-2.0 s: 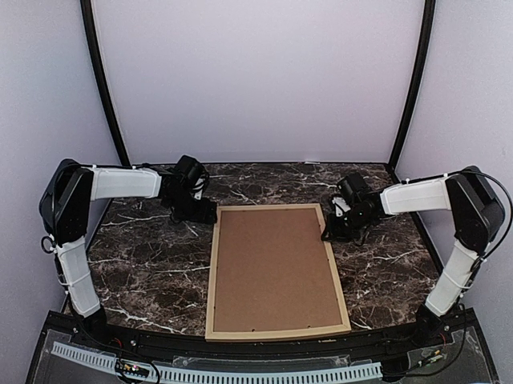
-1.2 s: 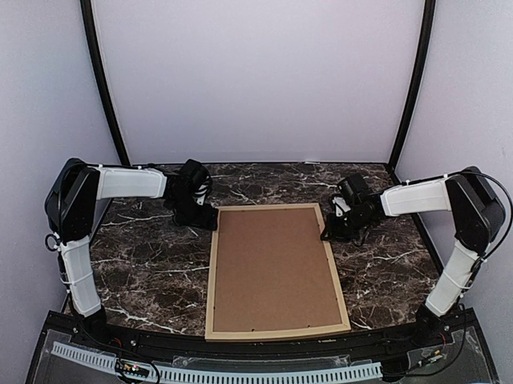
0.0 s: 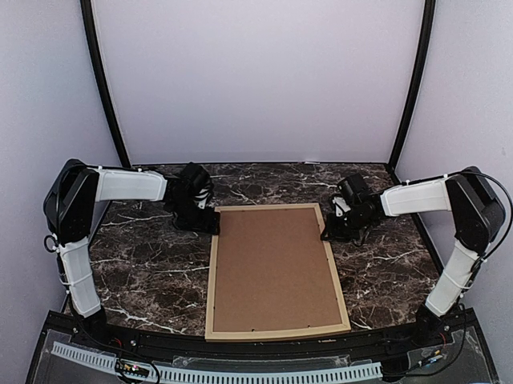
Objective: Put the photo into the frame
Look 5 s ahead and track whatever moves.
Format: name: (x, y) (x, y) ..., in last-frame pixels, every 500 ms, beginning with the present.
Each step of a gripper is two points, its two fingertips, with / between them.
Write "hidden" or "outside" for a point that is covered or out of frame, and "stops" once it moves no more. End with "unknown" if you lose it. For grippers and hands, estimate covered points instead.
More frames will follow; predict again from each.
robot's left gripper: (197, 230)/(219, 233) (206, 231)/(227, 235) (195, 236)/(218, 240) (186, 259)/(210, 264) (188, 262)/(212, 266) (193, 263)/(216, 267) (203, 265)/(226, 269) (192, 270)/(215, 274) (188, 284)/(212, 288) (187, 294)/(211, 299) (191, 295)/(215, 300)

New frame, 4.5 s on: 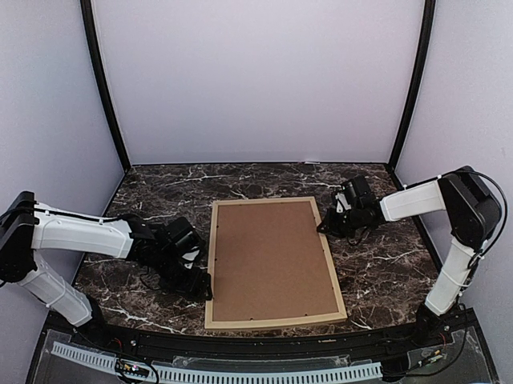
robot's left gripper: (187, 294)/(211, 298) (191, 295)/(214, 300) (200, 297)/(224, 302) (210, 298)/(234, 304) (215, 293)/(239, 299) (200, 284)/(224, 289) (195, 297)/(219, 303) (198, 300)/(221, 306) (205, 297)/(228, 303) (207, 296)/(230, 301) (194, 292)/(218, 299)

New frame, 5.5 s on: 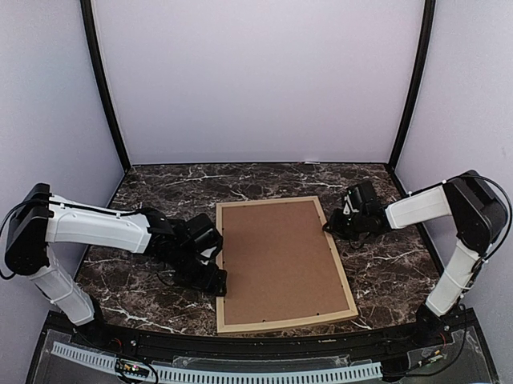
wooden picture frame: (279, 264) (285, 255) (285, 255) (285, 255) (285, 255) (285, 255) (285, 255) (285, 255) (284, 255) (282, 257) (278, 260)
robot's left gripper: (199, 288)/(225, 295) (198, 284)/(223, 290) (201, 279)/(226, 286) (203, 281)/(228, 287) (204, 282)/(229, 288) (207, 284)/(232, 289) (212, 259)/(235, 263) (218, 237)/(235, 238) (223, 235)/(232, 236) (226, 235)/(231, 235) (219, 240)/(224, 240)
robot's right gripper: (326, 227)/(330, 229) (336, 225)/(339, 227) (339, 226)/(339, 226) (339, 226)/(339, 226) (339, 226)/(339, 226) (338, 226)/(339, 226) (338, 225)/(339, 226) (334, 224)/(337, 226) (330, 227)/(339, 231) (333, 210)/(345, 214) (335, 212)/(347, 214)

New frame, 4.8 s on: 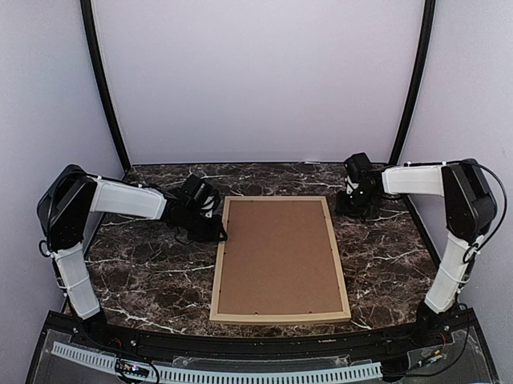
robot's right gripper: (336, 213)/(349, 215) (330, 213)/(343, 214) (326, 214)/(338, 214) (326, 215)/(338, 215) (325, 216)/(337, 215) (324, 216)/(336, 215) (323, 217)/(334, 216) (322, 218)/(333, 217) (314, 219)/(326, 219) (314, 208)/(328, 209) (332, 247)/(346, 248)

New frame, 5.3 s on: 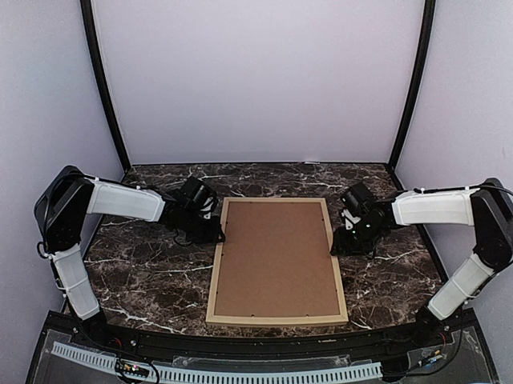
robot's right gripper: (332, 253)/(346, 253) (332, 252)/(345, 253) (327, 253)/(341, 253) (328, 247)/(343, 246) (336, 267)/(351, 267) (341, 286)/(356, 285) (338, 288)/(354, 287) (336, 290)/(351, 288) (327, 292)/(343, 291) (341, 260)/(356, 262) (334, 257)/(347, 259)

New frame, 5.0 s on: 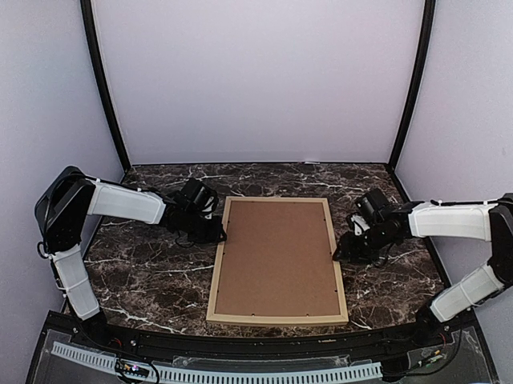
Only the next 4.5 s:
wooden picture frame: (277, 261) (277, 261) (271, 255) (264, 242) (262, 234) (262, 234) (259, 234) (256, 233) (255, 223) (253, 197)
robot's left gripper: (221, 239)/(226, 239) (218, 240)/(227, 240) (205, 237)/(231, 238) (232, 243)/(254, 259) (265, 264)/(276, 298) (270, 262)/(276, 296) (267, 263)/(271, 289) (262, 266)/(264, 283) (258, 260)/(259, 276) (263, 221)/(266, 231)
robot's right gripper: (334, 258)/(347, 260) (331, 275)/(344, 277) (333, 271)/(338, 272) (314, 246)/(318, 247) (315, 236)/(319, 237) (317, 238)/(321, 239) (315, 236)/(318, 236) (315, 244)/(315, 244) (313, 219)/(323, 220) (315, 183)/(328, 185)

